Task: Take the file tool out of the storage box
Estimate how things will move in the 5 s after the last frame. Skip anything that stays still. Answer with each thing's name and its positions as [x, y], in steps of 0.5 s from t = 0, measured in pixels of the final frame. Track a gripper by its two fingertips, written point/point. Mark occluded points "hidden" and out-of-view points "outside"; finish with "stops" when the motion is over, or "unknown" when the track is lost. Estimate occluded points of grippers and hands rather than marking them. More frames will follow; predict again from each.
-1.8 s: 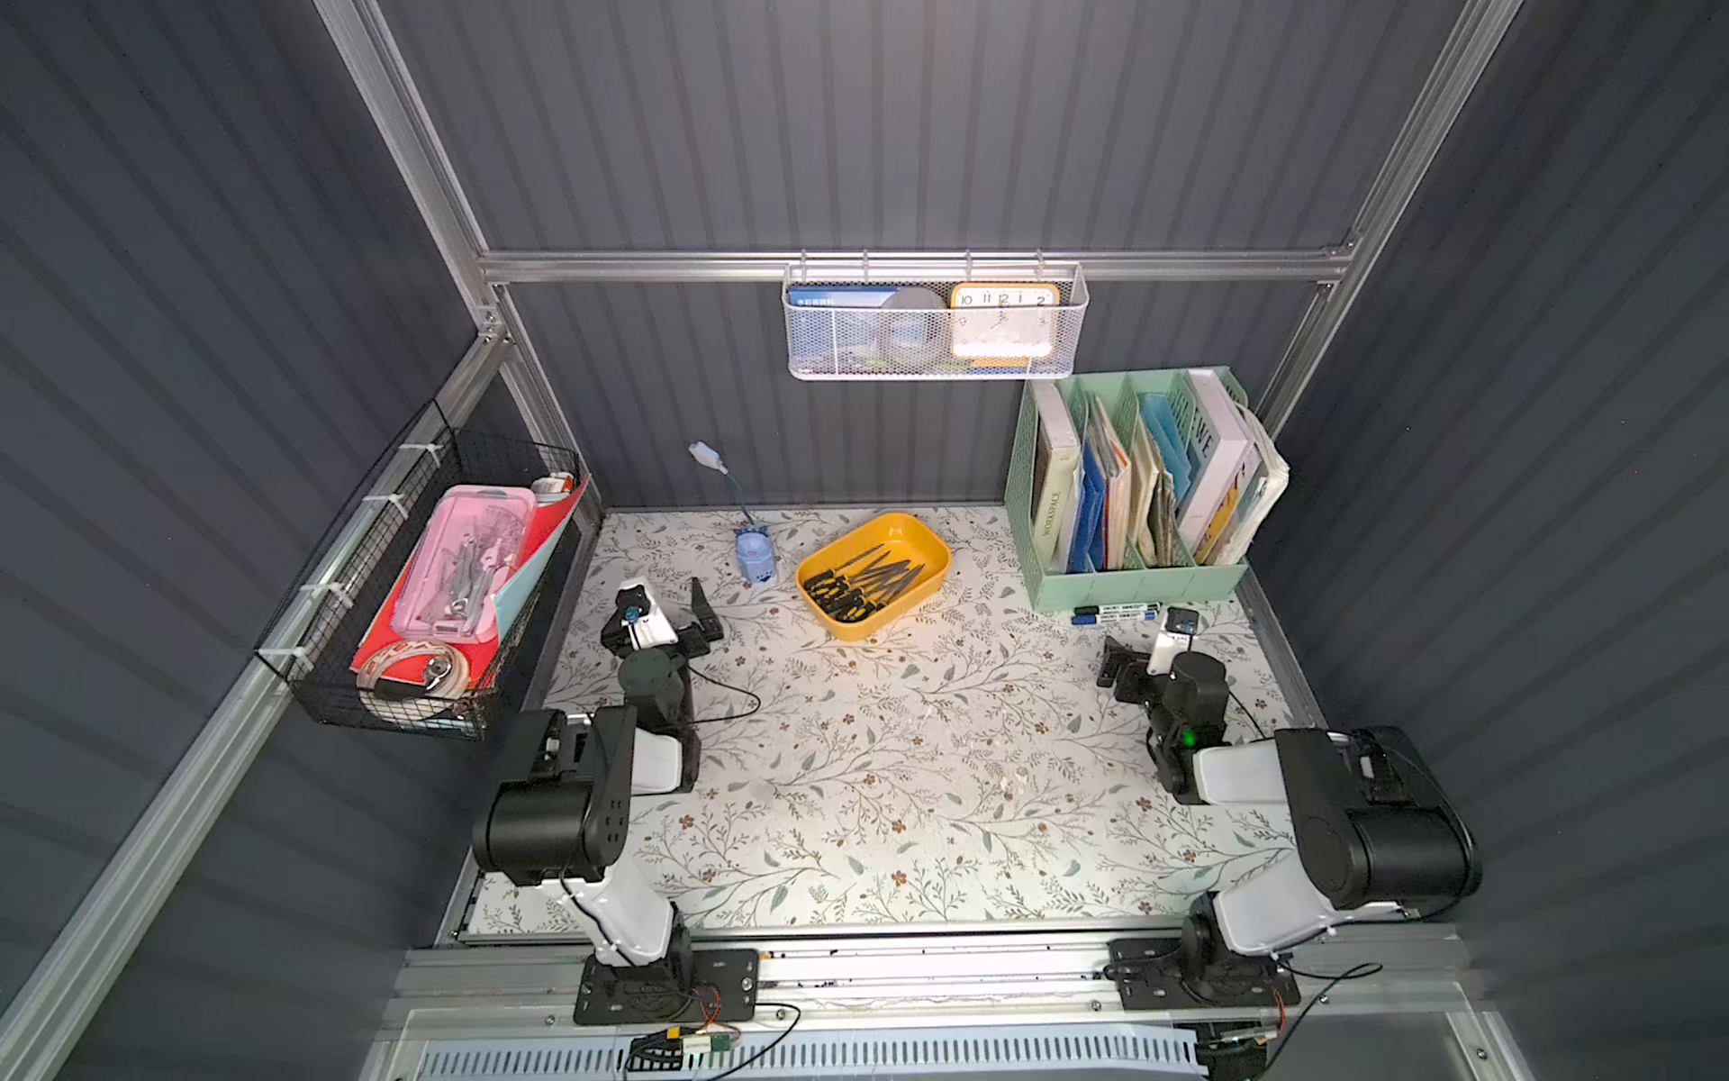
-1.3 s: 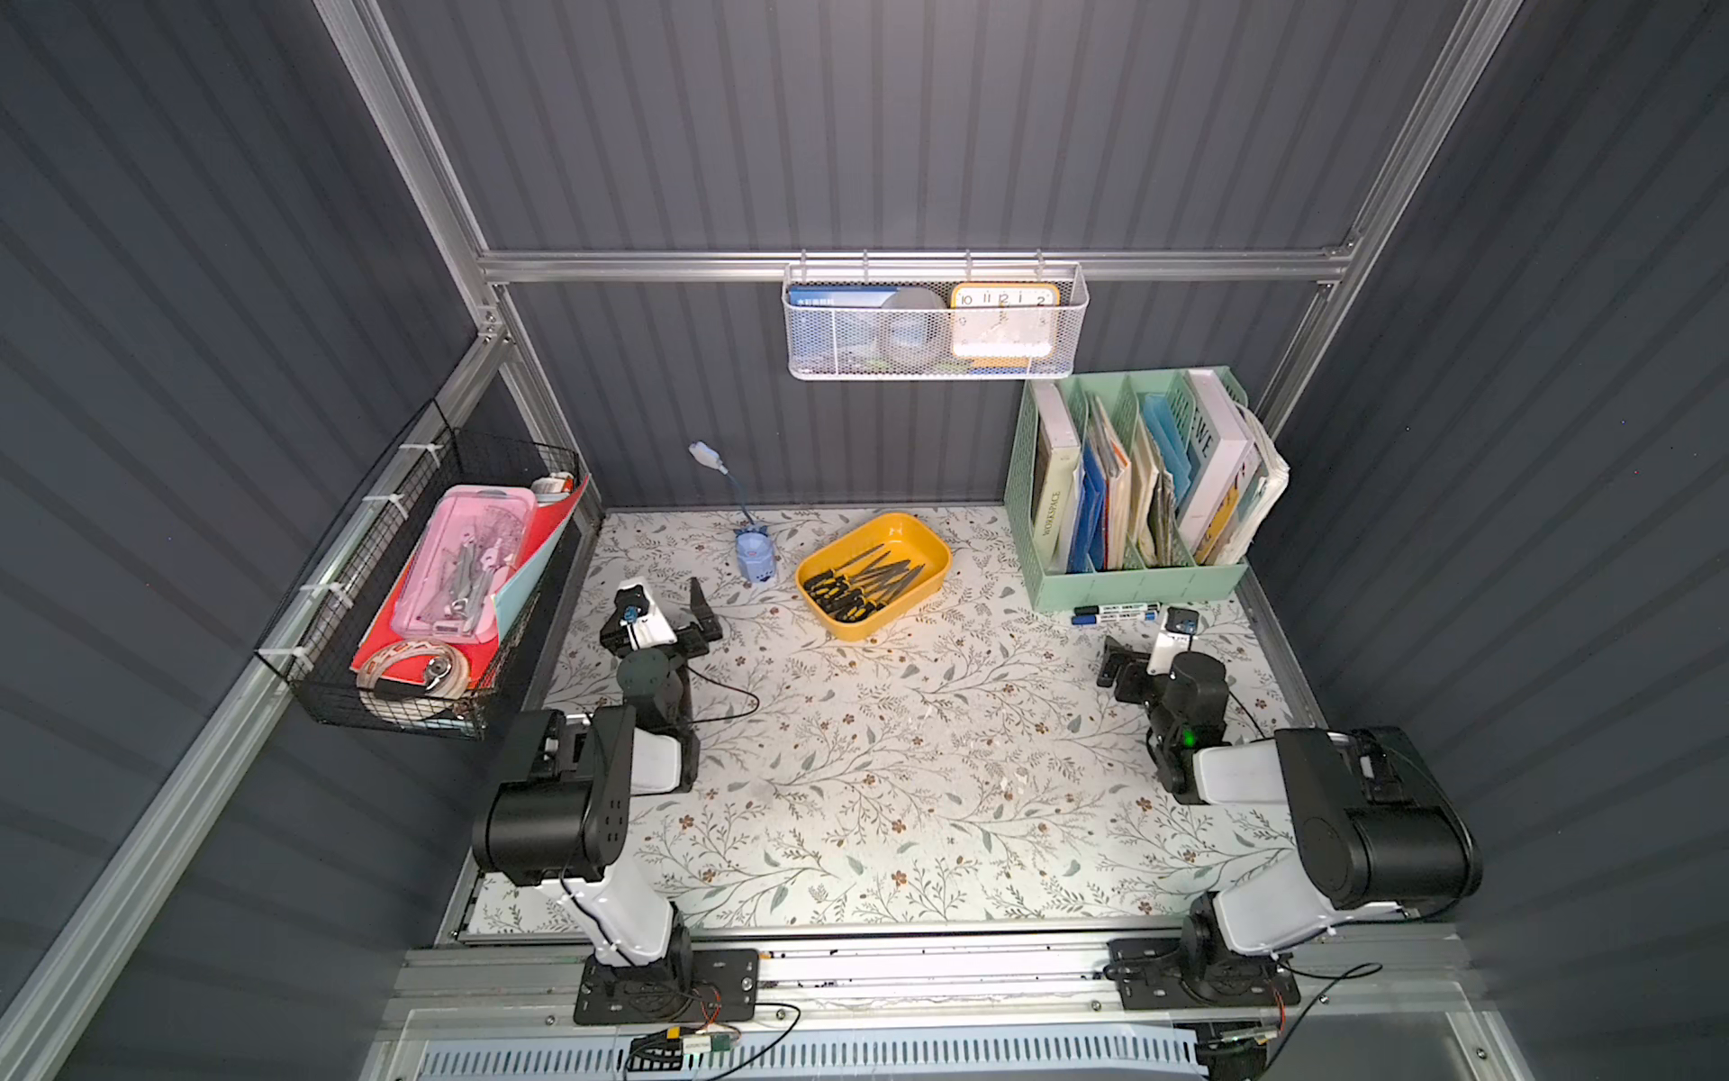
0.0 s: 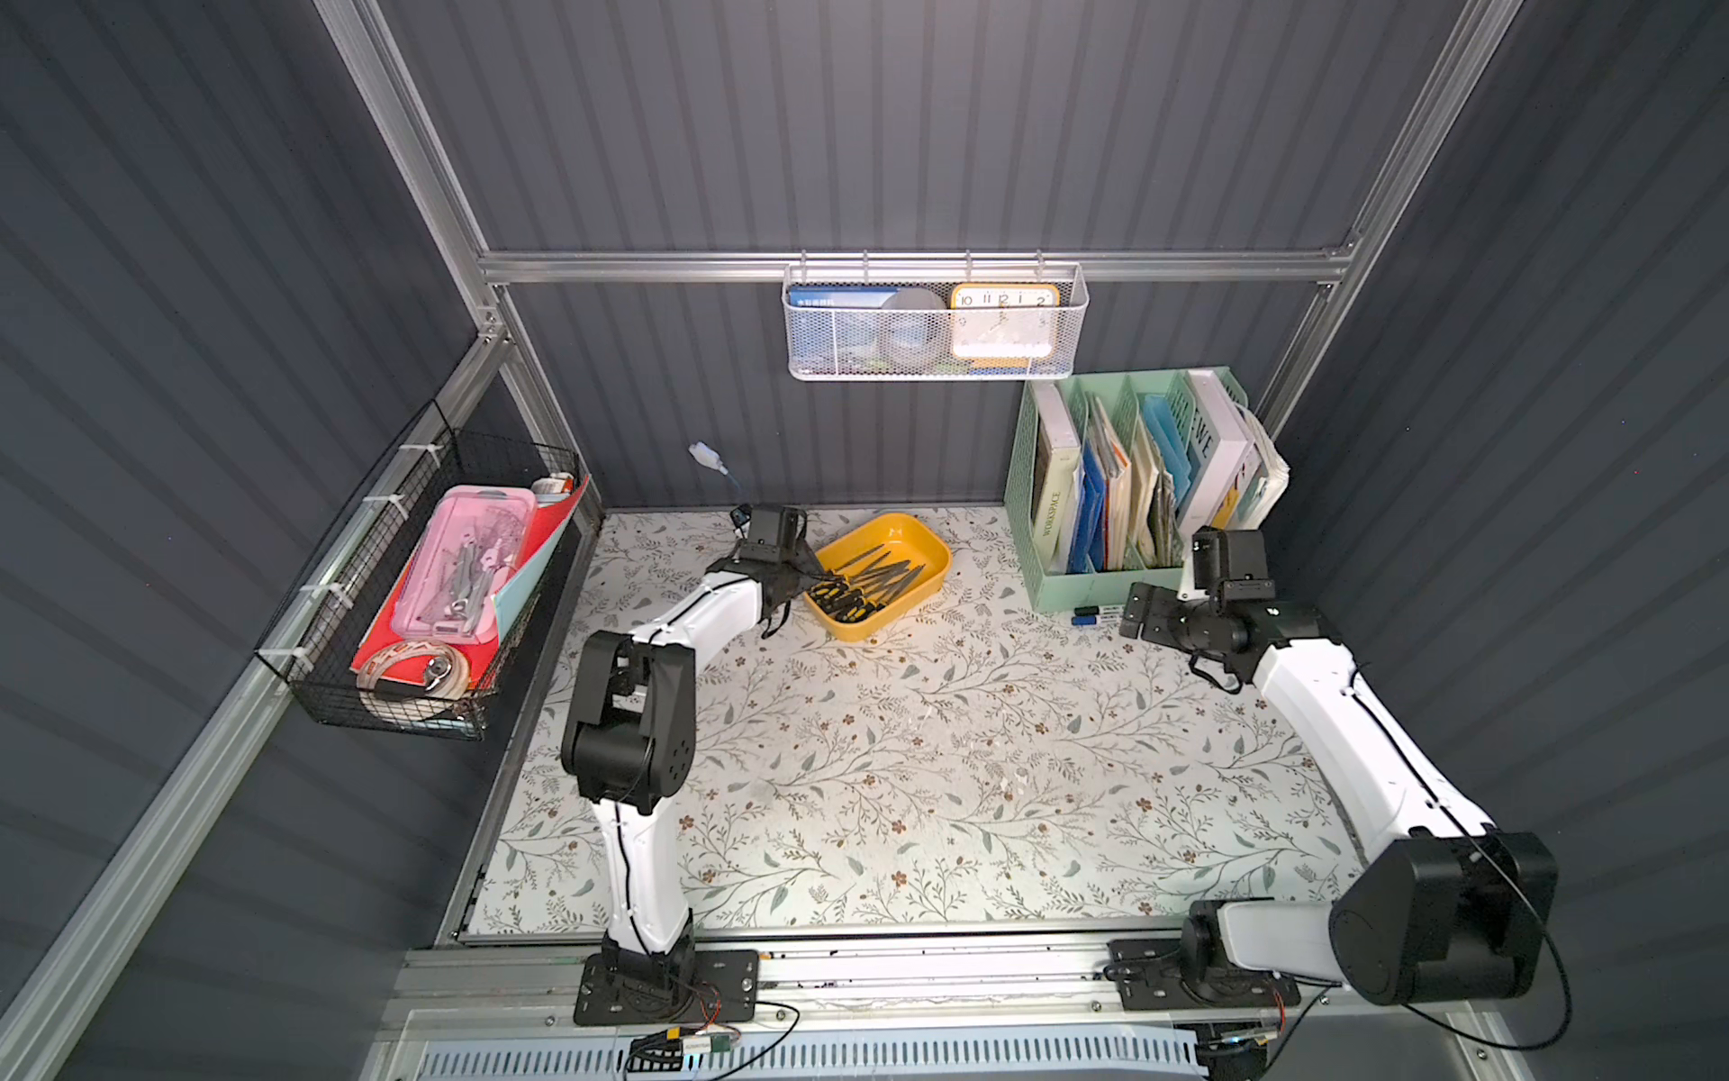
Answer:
yellow storage box: [873, 576] [873, 576] [873, 576] [877, 579] [884, 586] [902, 615] [927, 652] [952, 689] [965, 708] [960, 701] [1046, 715]
file with black and yellow handle: [862, 586] [862, 586] [862, 586] [868, 589] [876, 596] [894, 621] [922, 659] [950, 696] [962, 715] [951, 707] [1037, 714]
file with black and yellow handle: [864, 589] [864, 589] [864, 589] [870, 592] [878, 599] [897, 626] [923, 664] [949, 702] [958, 720] [941, 710] [1024, 715]
file with black and yellow handle: [856, 581] [856, 581] [856, 581] [862, 583] [872, 588] [898, 613] [929, 653] [959, 692] [974, 713] [964, 707] [1048, 727]
thin file with black and yellow handle: [846, 568] [846, 568] [846, 568] [852, 569] [862, 575] [893, 599] [928, 636] [962, 673] [983, 696] [983, 699] [1070, 724]
file with black and yellow handle: [862, 584] [862, 584] [862, 584] [868, 587] [876, 593] [894, 618] [922, 655] [950, 691] [963, 709] [953, 699] [1040, 708]
robot's left gripper: [771, 581]/[803, 560] [793, 576]/[818, 562] [786, 588]/[813, 571] [791, 602]/[809, 591] [801, 599]/[804, 598] [827, 608]/[830, 608] [886, 647]/[909, 656] [858, 577]/[894, 579] [843, 580]/[878, 579] stops
robot's right gripper: [1127, 611]/[1196, 630] [1122, 625]/[1190, 643] [1115, 627]/[1181, 646] [1111, 631]/[1176, 650] [1109, 636]/[1171, 656] [1064, 642]/[1123, 650] [1001, 654]/[1050, 644] [985, 644]/[1016, 632] [973, 671]/[999, 659] [988, 673]/[992, 671] [1094, 707]/[1099, 707]

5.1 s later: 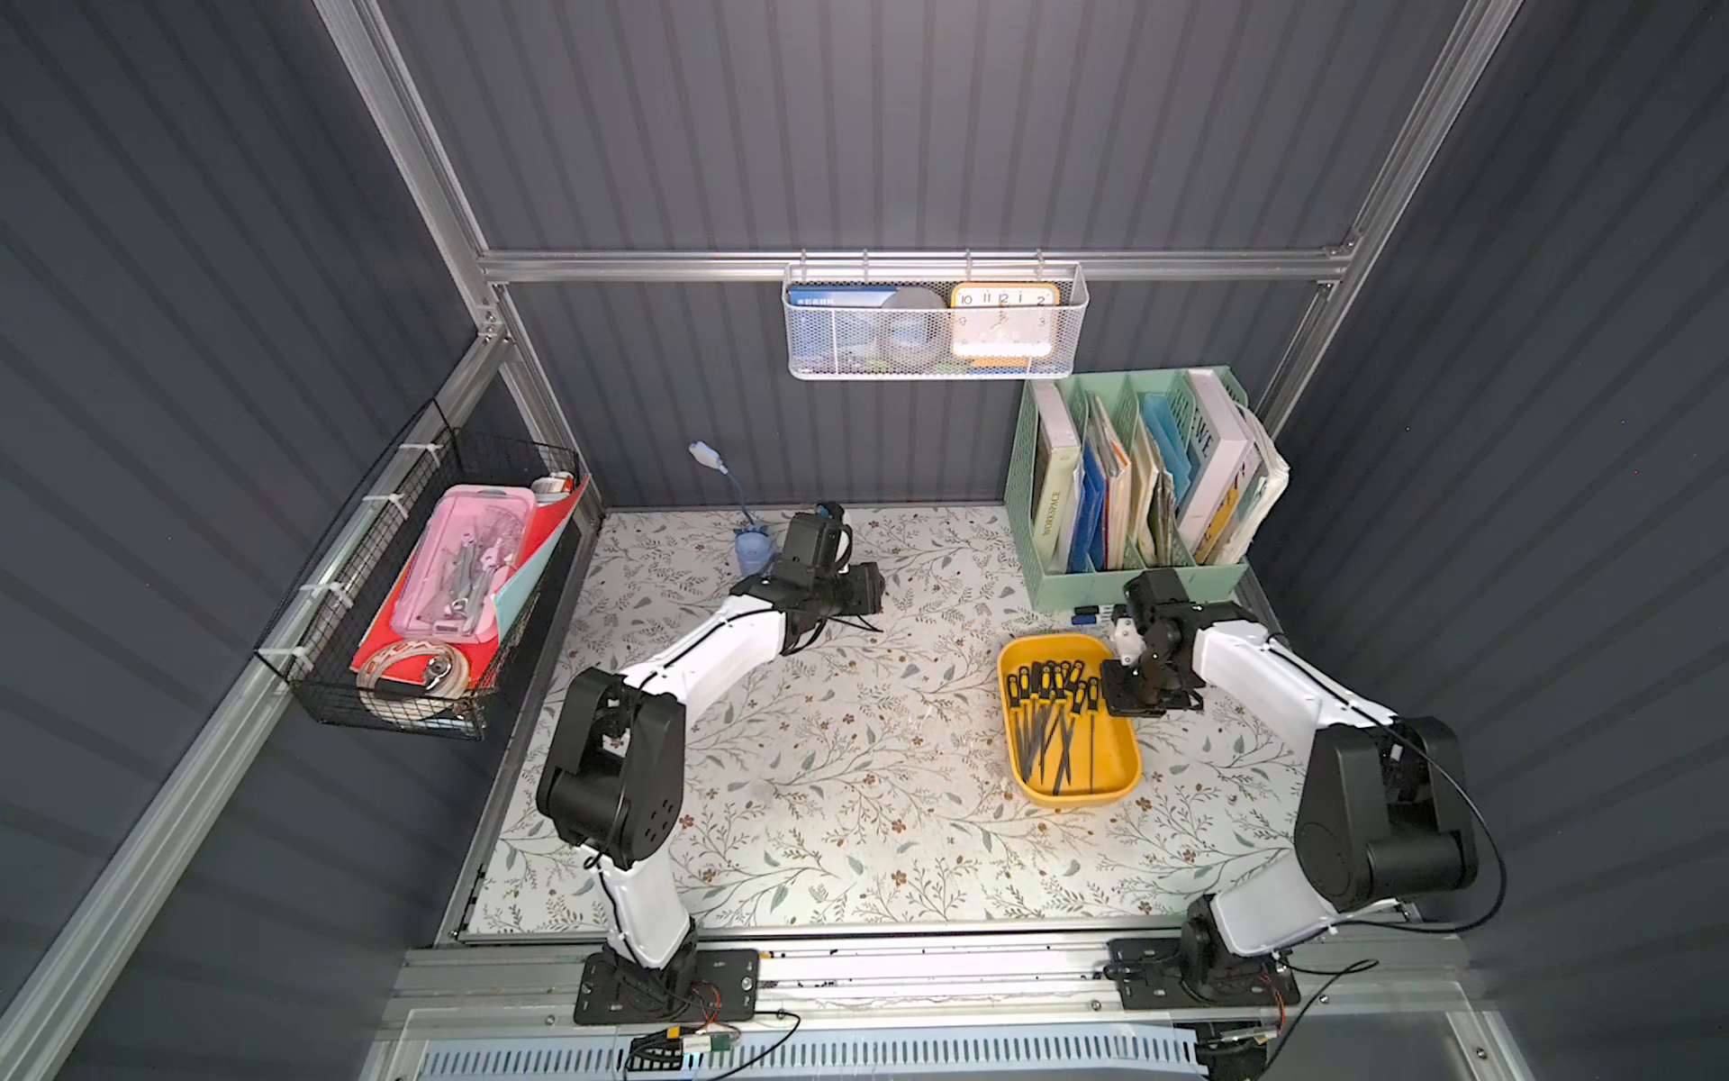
yellow storage box: [1067, 719] [1110, 711] stops
file with black and yellow handle: [1059, 716] [1099, 711] [1101, 706] [1102, 703] [1102, 703] [1104, 703] [1105, 696] [1060, 678] [1015, 696] [1005, 717] [1005, 723]
file with black and yellow handle: [1046, 716] [1086, 708] stops
file with black and yellow handle: [1070, 732] [1108, 724] stops
thin file with black and yellow handle: [1091, 730] [1129, 724] stops
file with black and yellow handle: [1062, 711] [1097, 705] stops
robot's left gripper: [844, 582]/[879, 580] [850, 563]/[886, 562] [849, 566]/[886, 564] [850, 550]/[888, 546] [844, 552]/[882, 547] [842, 553]/[880, 547] [837, 554]/[877, 548] stops
robot's right gripper: [1114, 710]/[1119, 710] [1155, 704]/[1159, 705] [1144, 680]/[1175, 681] [1103, 643]/[1129, 647] [1094, 659]/[1117, 662] [1092, 669]/[1111, 672] [1094, 670]/[1104, 671] [1073, 601]/[1083, 602] [998, 668]/[1008, 669] [996, 690]/[1006, 690] [994, 695]/[1010, 695]

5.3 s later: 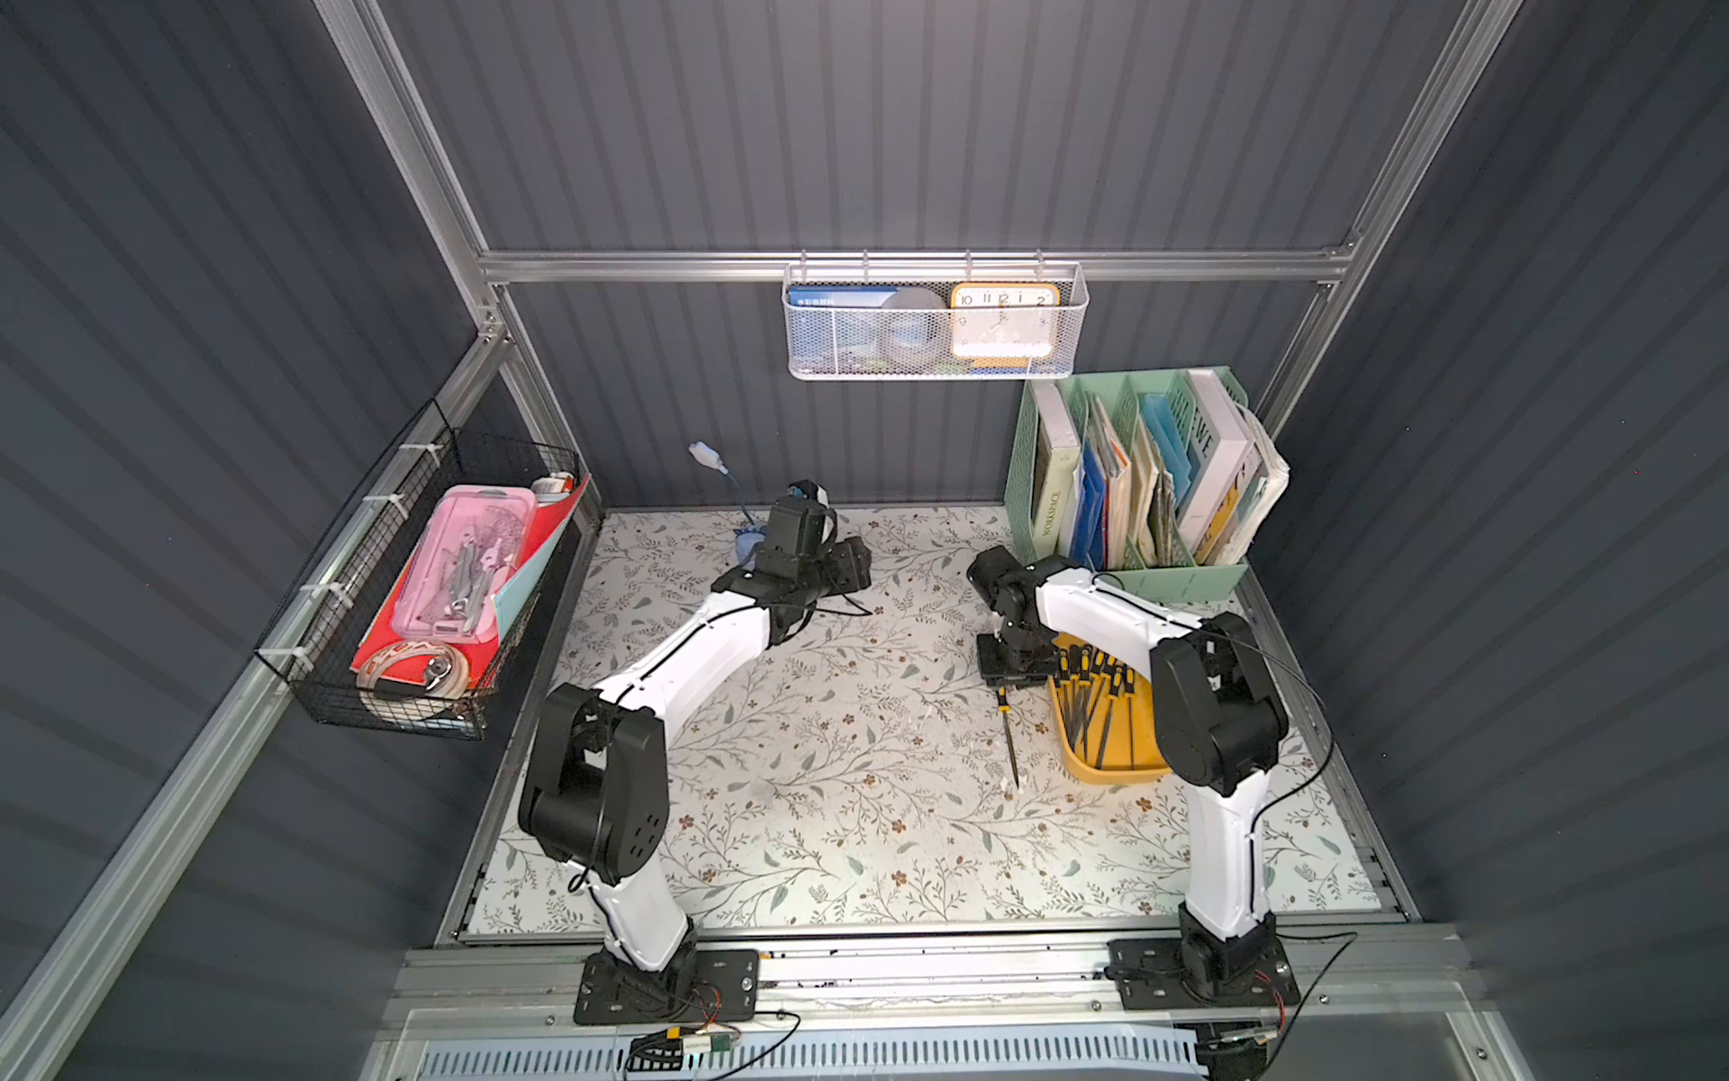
file with black and yellow handle: [1089, 700] [1089, 700] [1089, 700] [1089, 700] [1086, 675] [1036, 681] [989, 720] [986, 731] stops
robot's right gripper: [993, 687]/[1017, 686] [1095, 613]/[1119, 618] [1079, 650]/[1102, 654] [1075, 665]/[1092, 668] [1080, 656]/[1090, 657] [1012, 623]/[1023, 623] [979, 682]/[989, 682] [977, 699]/[986, 699] [974, 702]/[988, 703] [1003, 634]/[1022, 637] [1112, 683]/[1132, 690]

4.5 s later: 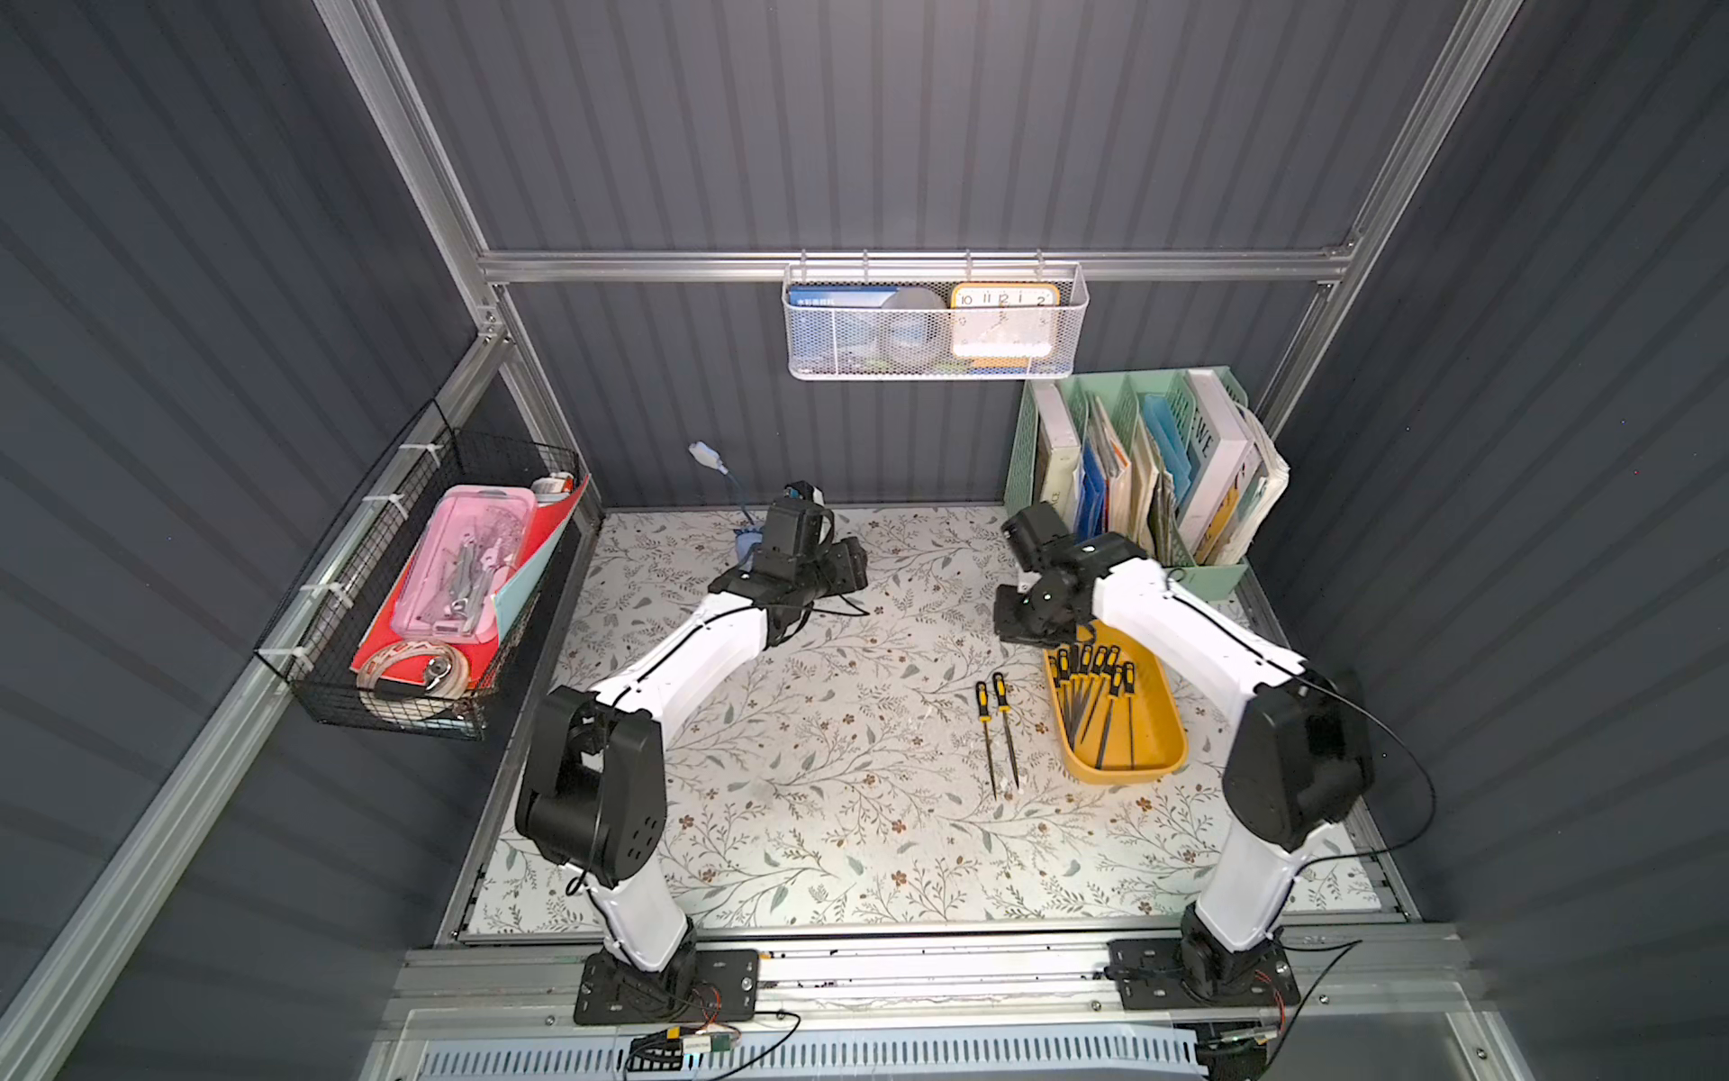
file with black and yellow handle: [1110, 713] [1110, 713] [1110, 713] [1114, 708] [1081, 693] [992, 702] [964, 725] stops
robot's right gripper: [1003, 634]/[1022, 637] [1112, 683]/[1132, 690] [1107, 689]/[1126, 695] [1110, 688]/[1118, 690] [1114, 628]/[1123, 630] [972, 661]/[981, 661] [949, 696]/[958, 696] [954, 700]/[962, 700] [949, 697]/[973, 697] [1099, 645]/[1126, 653] [1118, 674]/[1144, 680]

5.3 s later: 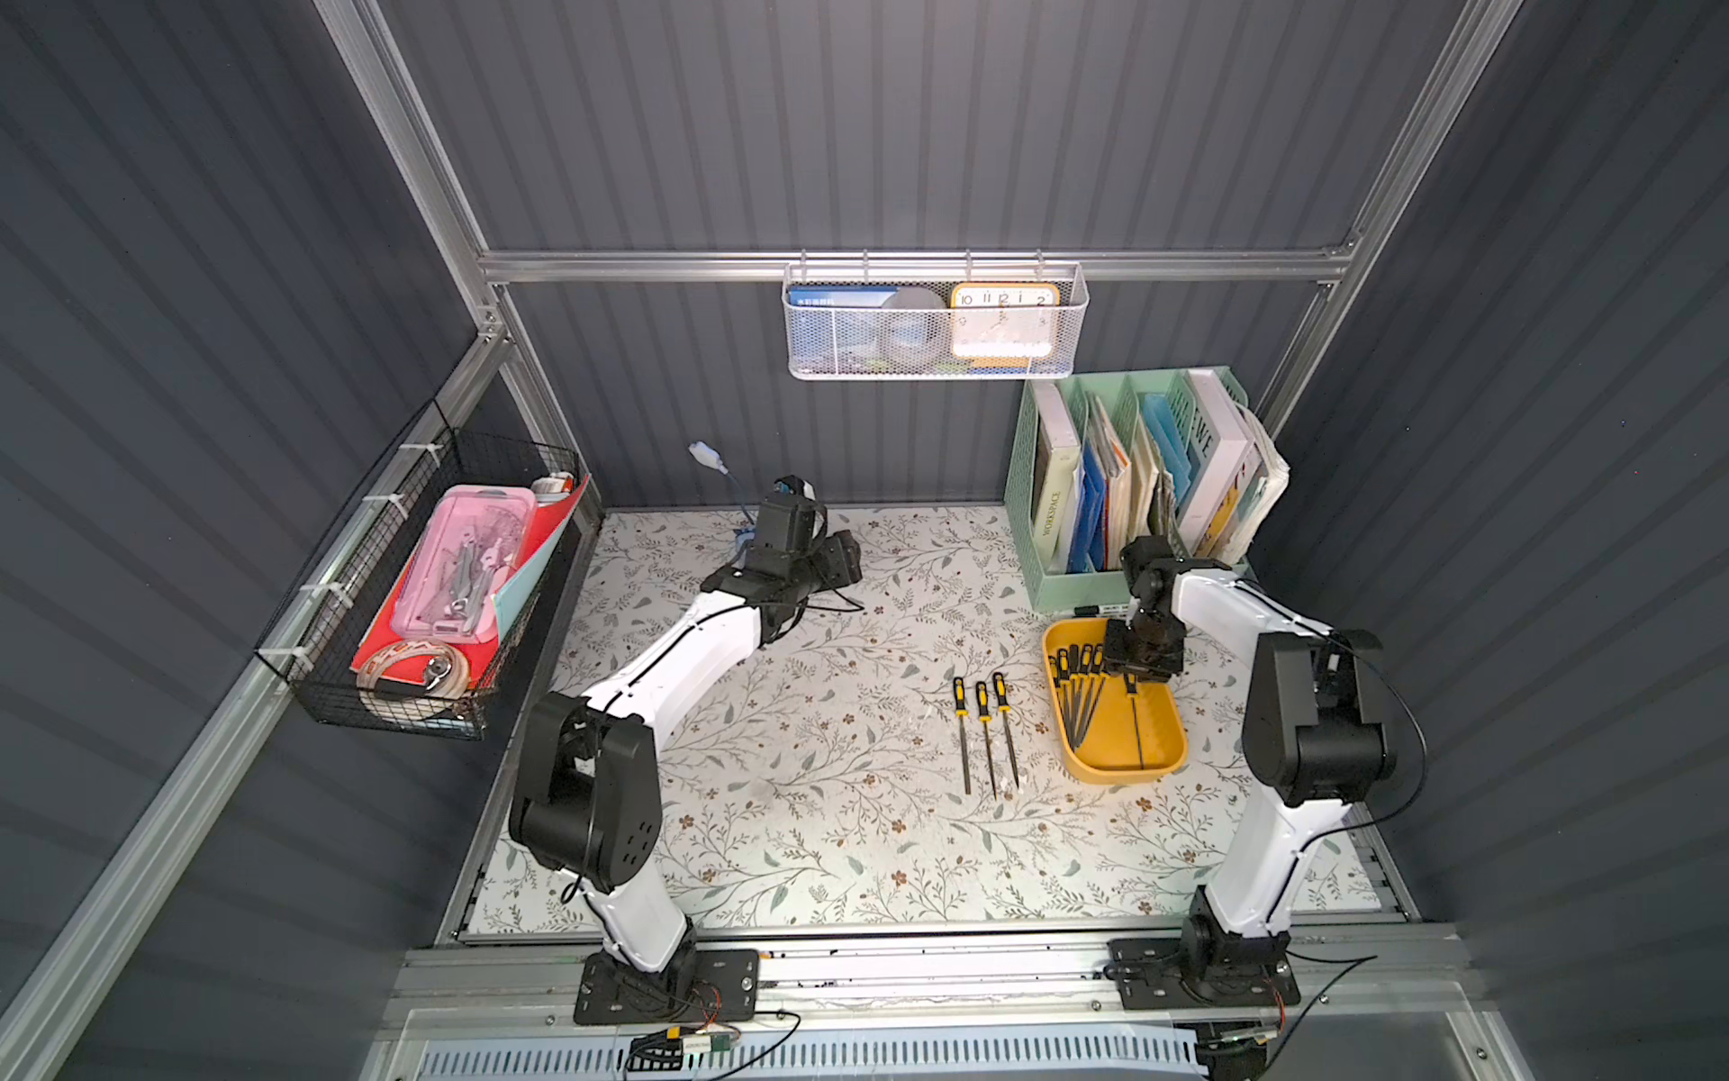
thin file with black and yellow handle: [1135, 713] [1135, 713] [1124, 716] [1123, 716] [1113, 716] [1093, 665] [990, 686] [943, 718] stops
robot's right gripper: [1114, 674]/[1139, 679] [1110, 678]/[1133, 682] [1090, 693]/[1113, 698] [1103, 679]/[1127, 683] [1106, 687]/[1115, 689] [1107, 621]/[1116, 622] [960, 649]/[969, 649] [933, 677]/[942, 678] [935, 693]/[944, 693] [927, 679]/[946, 680] [1040, 628]/[1063, 634]

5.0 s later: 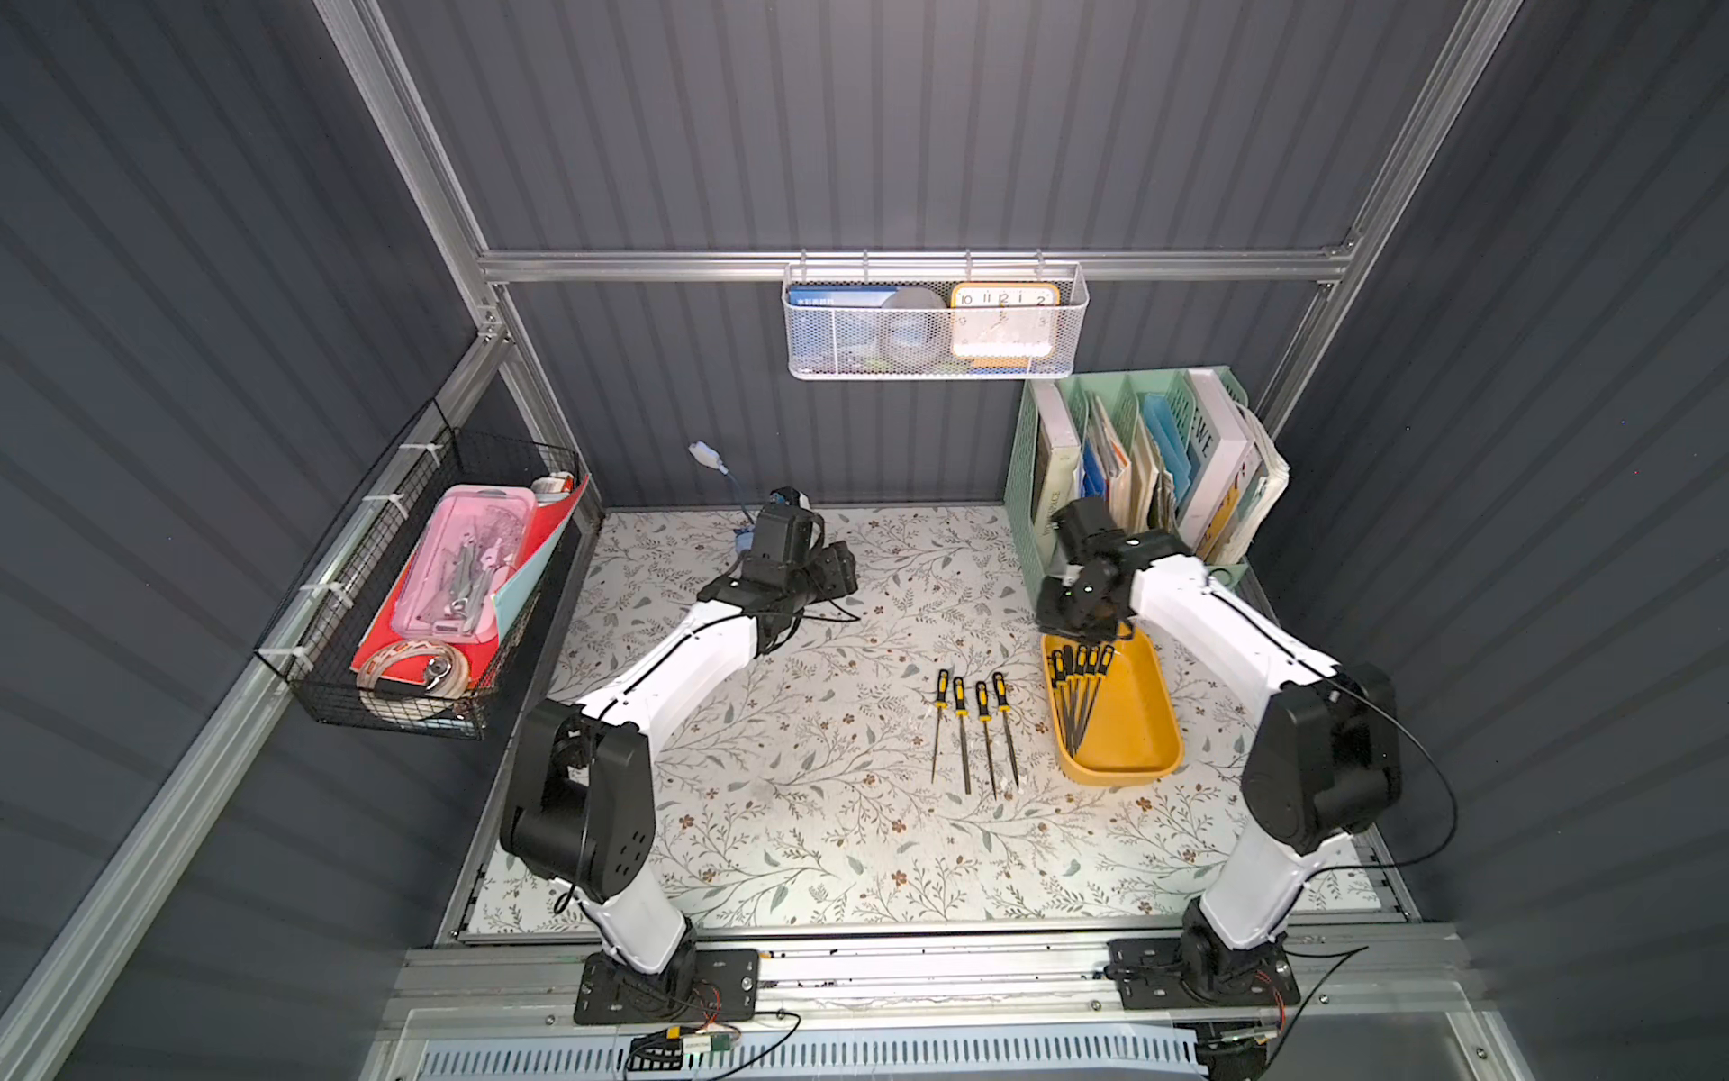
file with black and yellow handle: [1094, 697] [1094, 697] [1094, 697] [1099, 695] [1108, 678] [965, 701] [910, 724] stops
robot's right gripper: [1040, 628]/[1063, 634] [1111, 651]/[1133, 658] [1100, 656]/[1121, 663] [1099, 673]/[1114, 678] [1104, 646]/[1114, 649] [938, 650]/[947, 650] [900, 691]/[909, 692] [906, 695]/[915, 695] [908, 696]/[923, 696] [936, 653]/[957, 655] [1093, 655]/[1118, 663]

